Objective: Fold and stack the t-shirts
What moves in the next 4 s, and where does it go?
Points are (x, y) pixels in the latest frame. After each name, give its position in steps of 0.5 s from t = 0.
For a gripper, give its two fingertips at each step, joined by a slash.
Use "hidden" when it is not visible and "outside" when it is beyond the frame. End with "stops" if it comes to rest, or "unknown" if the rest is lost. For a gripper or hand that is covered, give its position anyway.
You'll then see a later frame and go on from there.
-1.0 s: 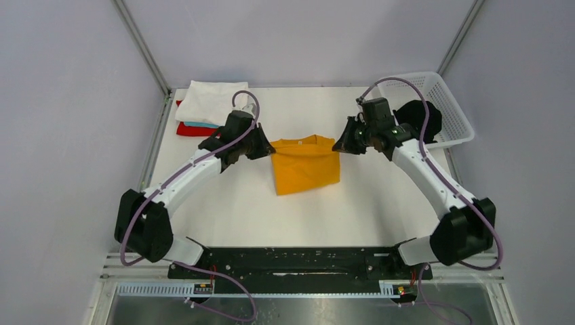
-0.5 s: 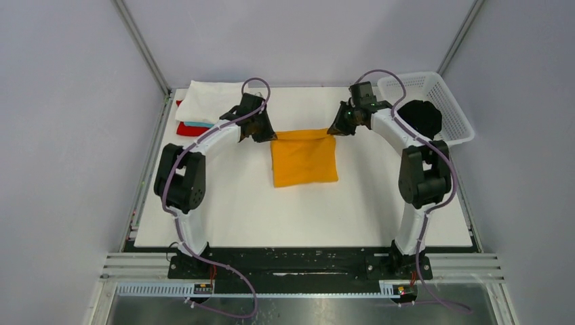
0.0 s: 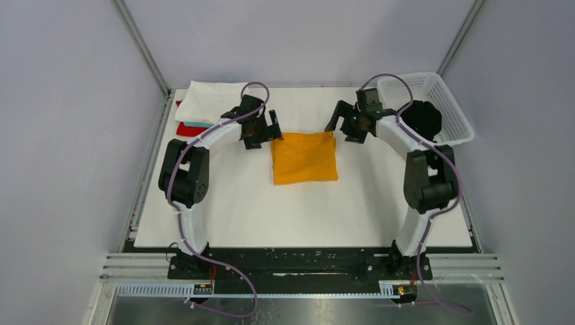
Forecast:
orange t-shirt: (305, 158) (303, 154) (293, 144) (247, 109) (229, 90) (217, 98) (213, 103) stops
robot's left gripper: (263, 145)/(284, 138) (281, 157)/(295, 153) (274, 133)/(274, 133) (238, 91)/(239, 91) (222, 69)/(222, 69) (200, 77)/(200, 77) (180, 87)/(201, 90) (189, 86)/(214, 77) (223, 179)/(245, 172)
robot's right gripper: (326, 129)/(345, 138) (345, 159)/(366, 168) (353, 168)/(375, 175) (350, 164)/(372, 171) (354, 164)/(376, 170) (357, 166)/(380, 173) (357, 167)/(381, 174) (359, 165)/(383, 172) (369, 170)/(392, 180)

